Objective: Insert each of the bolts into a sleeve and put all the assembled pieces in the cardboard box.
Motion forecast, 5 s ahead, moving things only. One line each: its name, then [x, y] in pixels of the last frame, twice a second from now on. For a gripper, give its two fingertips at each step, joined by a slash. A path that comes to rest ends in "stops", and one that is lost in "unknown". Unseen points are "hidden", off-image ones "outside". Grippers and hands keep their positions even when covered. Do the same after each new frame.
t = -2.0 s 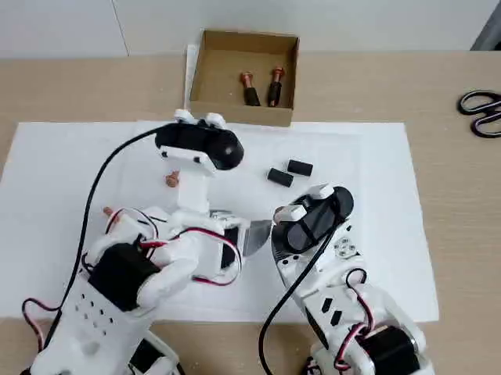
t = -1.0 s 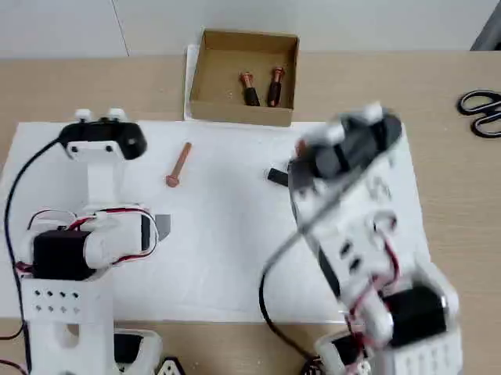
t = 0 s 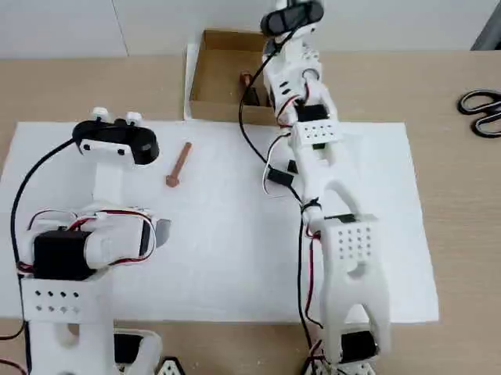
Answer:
black sleeve: [280, 177] [280, 177] [280, 177] [280, 177] [280, 177] [280, 177] [280, 177] [281, 178] [281, 180] [283, 182] [288, 193]
right gripper: [268, 50]/[284, 47] [288, 51]/[309, 48] [308, 51]/[333, 49] [329, 52]/[358, 50] [355, 76]/[388, 76] [286, 154]/[312, 142] [266, 181]/[290, 167] [267, 183]/[291, 169] [269, 182]/[292, 170] [271, 184]/[294, 173] [278, 191]/[295, 184]

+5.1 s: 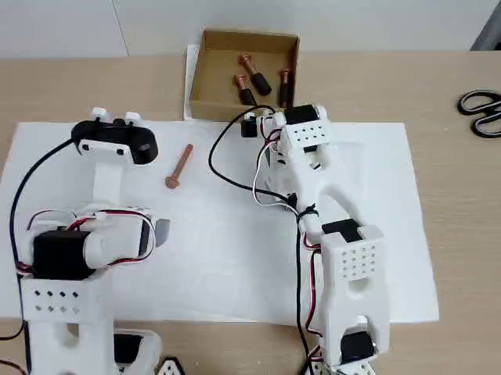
copper bolt: [179, 166] [179, 166] [179, 166] [179, 166] [179, 166] [178, 164] [175, 156] [172, 146] [180, 145] [200, 183] hidden
black sleeve: [289, 195] [289, 195] [289, 195] [295, 192] [302, 189] [306, 187] [306, 187] [306, 187] [333, 185] hidden [378, 140]
copper bolt: hidden hidden hidden hidden hidden [117, 226] hidden [109, 215] stops
white paper sheet: [240, 226] [240, 226] [240, 226] [240, 226] [240, 226] [239, 224] [235, 221] stops
left gripper: [122, 216]/[170, 220] [122, 216]/[170, 220] [122, 216]/[170, 220] [129, 200]/[170, 204] [137, 185]/[171, 188] [149, 173]/[175, 177] [163, 164]/[179, 168] [164, 152]/[175, 155] [166, 147]/[174, 157] [188, 180]/[190, 191] [190, 186]/[191, 197]
right gripper: [279, 193]/[295, 187] [279, 193]/[295, 187] [279, 193]/[295, 187] [286, 191]/[302, 185] [292, 189]/[309, 183] [296, 187]/[313, 182] [296, 187]/[313, 182] [296, 187]/[313, 182] [323, 184]/[341, 180] [359, 145]/[379, 145] [366, 146]/[386, 144]

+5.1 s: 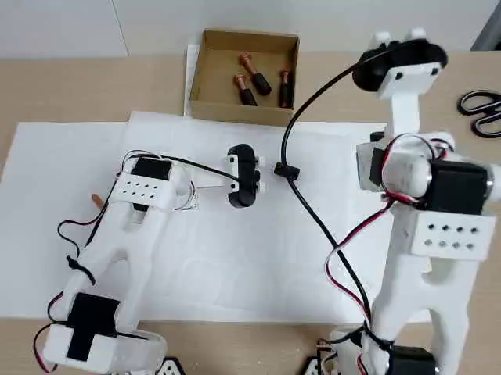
copper bolt: hidden [204, 193] [204, 193] [204, 193] [204, 193] [205, 196] [206, 202] [200, 154] [209, 105] [244, 115] [263, 120]
black sleeve: [378, 140] [383, 141] [382, 141] [381, 142] [382, 149] [384, 155] [384, 155] [389, 169] hidden [315, 195] [306, 198]
left gripper: [190, 187]/[191, 198] [186, 171]/[186, 195] [149, 158]/[191, 160] [166, 186]/[194, 161] [181, 203]/[201, 180] [187, 205]/[203, 189] [190, 198]/[203, 191] [190, 141]/[202, 138] [202, 102]/[214, 98] [237, 115]/[252, 116] [256, 120]/[272, 121]
right gripper: [368, 146]/[387, 144] [372, 149]/[392, 147] [372, 149]/[392, 147] [371, 150]/[391, 148] [371, 158]/[392, 155] [373, 166]/[395, 162] [373, 166]/[395, 162] [377, 177]/[399, 174] [337, 171]/[356, 166] [311, 198]/[329, 192] [295, 203]/[315, 198]

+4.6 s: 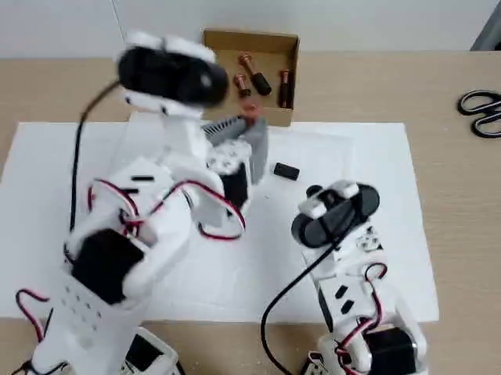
copper bolt: [251, 116] [266, 121] [280, 141] [286, 154] [287, 159] [286, 159] [286, 165] [290, 186] [290, 195] [292, 200] [294, 205]
black sleeve: [315, 195] [304, 198] [294, 207] hidden hidden hidden hidden hidden hidden hidden [293, 216]
left gripper: [243, 118]/[260, 120] [259, 120]/[276, 122] [273, 141]/[289, 143] [278, 155]/[295, 157] [279, 160]/[295, 162] [278, 161]/[295, 163] [278, 167]/[294, 169] [280, 187]/[297, 191] [258, 193]/[282, 200] [196, 195]/[231, 200] [134, 197]/[179, 201]
right gripper: [305, 203]/[324, 198] [293, 202]/[313, 198] [284, 211]/[304, 206] [284, 215]/[303, 209] stops

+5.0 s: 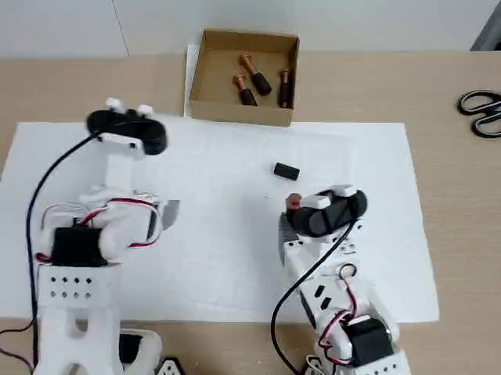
copper bolt: [294, 205] hidden hidden [258, 60] hidden hidden hidden [273, 86] [273, 86] hidden hidden
black sleeve: [293, 216] hidden hidden hidden hidden hidden hidden hidden [273, 95] hidden hidden
left gripper: [134, 197]/[179, 201] [127, 199]/[174, 203] [121, 202]/[168, 205] [118, 203]/[166, 205] [118, 202]/[165, 204] [117, 201]/[165, 203] [118, 202]/[165, 204] [118, 203]/[166, 205] [121, 209]/[167, 212] stops
right gripper: [283, 216]/[303, 211] [274, 148]/[292, 144] [264, 81]/[281, 77] [256, 63]/[273, 58] [256, 62]/[285, 54] [267, 73]/[303, 66] [274, 113]/[305, 104] [275, 162]/[300, 148] [274, 174]/[297, 161] [276, 173]/[298, 160] [279, 169]/[300, 159]

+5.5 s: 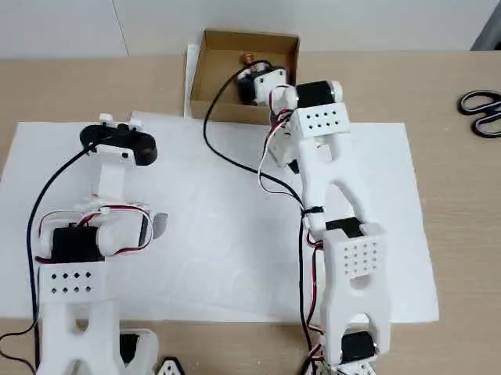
black sleeve: [294, 165] [294, 188] [294, 193] [297, 197] [320, 196] [339, 195] hidden hidden hidden hidden hidden
copper bolt: hidden hidden hidden hidden hidden [109, 215] [109, 215] [109, 213] [111, 209] [149, 189] [196, 166]
left gripper: [121, 210]/[168, 214] [121, 210]/[168, 214] [121, 210]/[168, 214] [118, 206]/[165, 209] [103, 203]/[149, 202] [92, 209]/[132, 202] [95, 219]/[125, 209] [100, 219]/[122, 209] [103, 212]/[118, 207] [141, 189]/[149, 192] [187, 162]/[189, 173]
right gripper: [283, 166]/[301, 157] [284, 187]/[301, 180] [284, 192]/[301, 186] [287, 193]/[305, 188] [310, 191]/[328, 188] [331, 183]/[350, 182] [335, 174]/[355, 174] stops

